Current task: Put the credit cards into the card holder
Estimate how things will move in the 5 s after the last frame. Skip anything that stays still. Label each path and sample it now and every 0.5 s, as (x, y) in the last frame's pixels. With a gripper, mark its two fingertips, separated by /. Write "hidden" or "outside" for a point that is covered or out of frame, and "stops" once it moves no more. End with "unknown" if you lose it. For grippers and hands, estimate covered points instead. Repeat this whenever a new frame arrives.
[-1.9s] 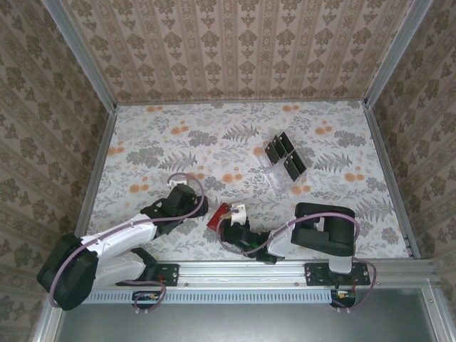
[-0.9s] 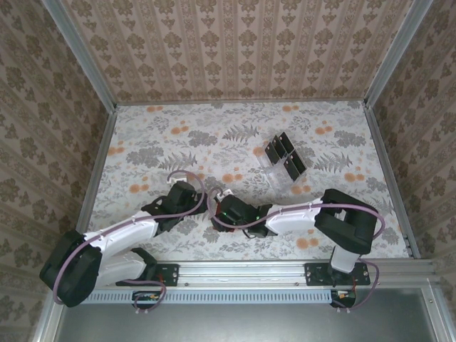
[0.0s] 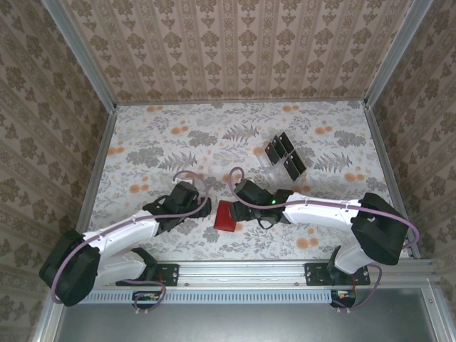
robot's left gripper: (181, 202)/(205, 203) (185, 214)/(209, 217) (186, 216)/(210, 219) (191, 212)/(215, 214) (186, 197)/(210, 196) (193, 198)/(216, 199) stops
robot's right gripper: (234, 211)/(247, 207) (237, 213)/(243, 212) (237, 214)/(243, 214) (240, 205)/(248, 205) (231, 205)/(242, 203) (229, 209)/(239, 206) stops

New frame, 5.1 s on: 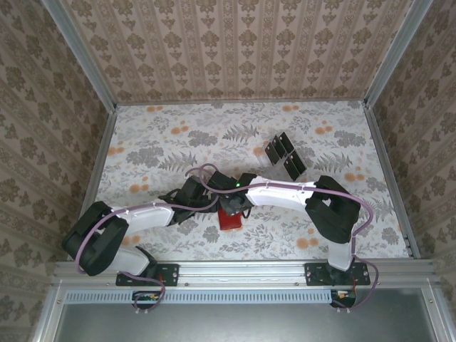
robot's left gripper: (193, 198)/(216, 199) (187, 194)/(210, 192) (182, 196)/(206, 193) (178, 205)/(201, 203) (185, 218)/(208, 219) (191, 219)/(214, 223) (196, 215)/(219, 220) stops

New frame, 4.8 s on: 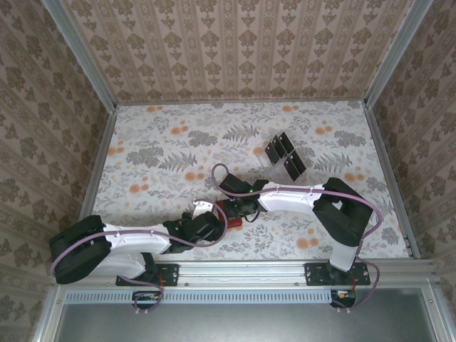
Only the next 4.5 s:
robot's left gripper: (196, 216)/(220, 222) (196, 216)/(220, 222) (196, 216)/(220, 222) (196, 216)/(220, 222) (196, 216)/(220, 222) (196, 216)/(220, 222) (196, 216)/(220, 222) (196, 215)/(220, 221) (167, 180)/(193, 176) (125, 173)/(152, 167)
robot's right gripper: (231, 212)/(231, 212) (232, 210)/(232, 210) (231, 208)/(231, 208) (230, 210)/(231, 209) (230, 210)/(231, 210) (229, 208)/(229, 208) (230, 208)/(230, 208) (222, 200)/(231, 200) (241, 149)/(264, 153) (321, 151)/(347, 159)

